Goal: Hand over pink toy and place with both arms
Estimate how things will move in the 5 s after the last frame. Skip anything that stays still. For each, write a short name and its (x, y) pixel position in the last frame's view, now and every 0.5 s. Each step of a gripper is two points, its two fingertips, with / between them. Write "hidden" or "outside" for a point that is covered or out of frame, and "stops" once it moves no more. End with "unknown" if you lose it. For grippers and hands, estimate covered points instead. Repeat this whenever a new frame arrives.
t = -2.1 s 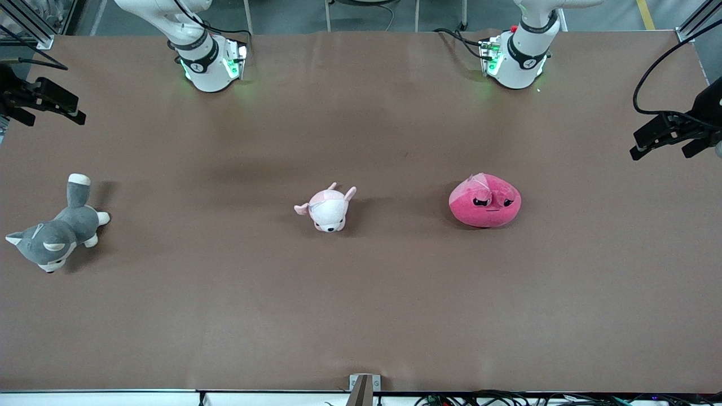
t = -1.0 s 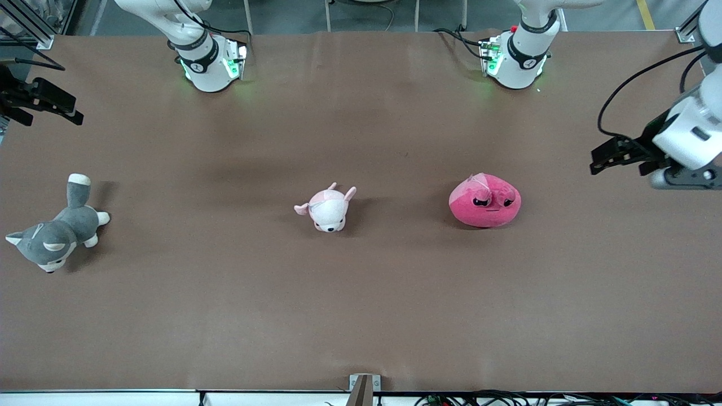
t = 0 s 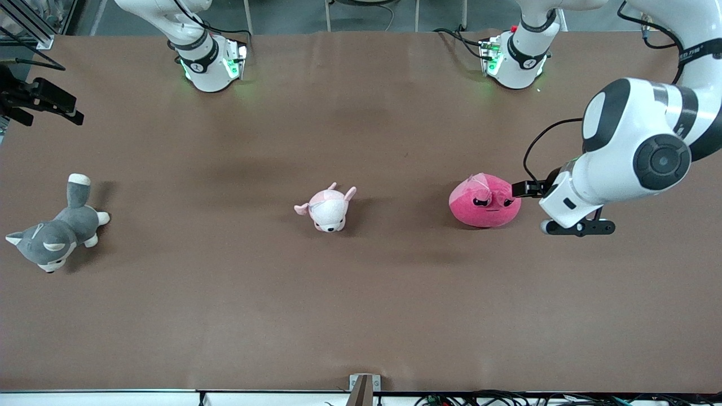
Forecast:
round dark pink plush toy: (485, 201) (485, 201) (485, 201) (485, 201) (486, 201) (493, 205) (479, 199) (420, 175) (358, 150) (332, 143) (315, 140)
robot's left gripper: (518, 194)/(556, 193) (505, 199)/(541, 197) (493, 199)/(527, 197) (497, 196)/(527, 194) (504, 194)/(517, 193) (509, 193)/(512, 193) (501, 181)/(505, 181) (438, 146)/(442, 145) (362, 121)/(366, 121) (322, 106)/(326, 106) (315, 110)/(319, 110)
robot's right gripper: (33, 121)/(80, 120) (33, 121)/(80, 120) (33, 121)/(80, 120) (33, 121)/(80, 120) (33, 121)/(80, 120) (29, 122)/(76, 121) (57, 165)/(98, 167) (61, 170)/(100, 180) (147, 153)/(170, 182) (221, 128)/(236, 164) (269, 112)/(283, 147)

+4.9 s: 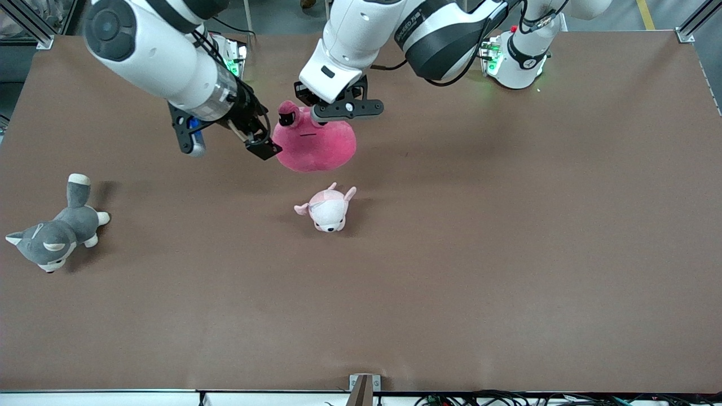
round dark pink plush toy: (315, 140) (315, 140) (319, 141) (317, 140) (291, 148) (243, 174) (214, 196) (205, 210) (199, 221) stops
robot's left gripper: (315, 110)/(319, 110) (315, 110)/(319, 110) (314, 110)/(318, 110) (313, 110)/(317, 110) (303, 107)/(327, 106) (343, 79)/(386, 78) (455, 69)/(503, 74) (513, 103)/(561, 104) (552, 142)/(598, 143) (585, 150)/(632, 149) (599, 151)/(647, 150)
robot's right gripper: (265, 114)/(278, 150) (276, 103)/(290, 137) (284, 110)/(293, 130) (288, 118)/(291, 123) (282, 123)/(285, 128) (221, 155)/(223, 159) (188, 182)/(189, 185) (177, 199)/(179, 202) (150, 204)/(167, 219) (83, 223)/(119, 228) (51, 200)/(93, 204)

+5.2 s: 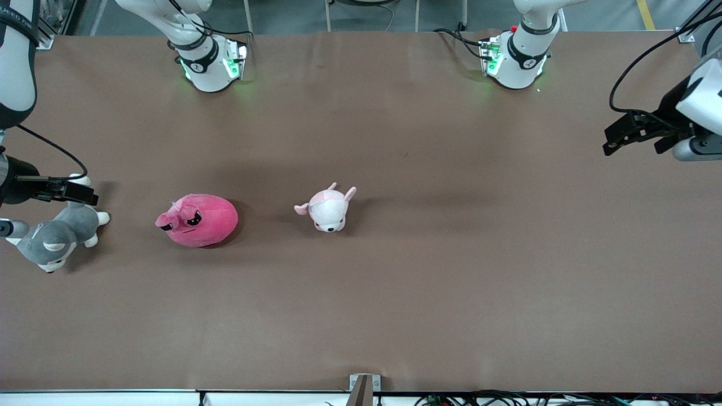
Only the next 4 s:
robot's left gripper: (607, 152)/(655, 150) (634, 154)/(683, 152) (636, 155)/(684, 153) (636, 155)/(684, 154) (635, 155)/(683, 154) (639, 155)/(688, 153) stops
robot's right gripper: (51, 197)/(93, 201) (59, 188)/(103, 190) (52, 163)/(98, 165) (41, 141)/(88, 143) (32, 133)/(80, 135) stops

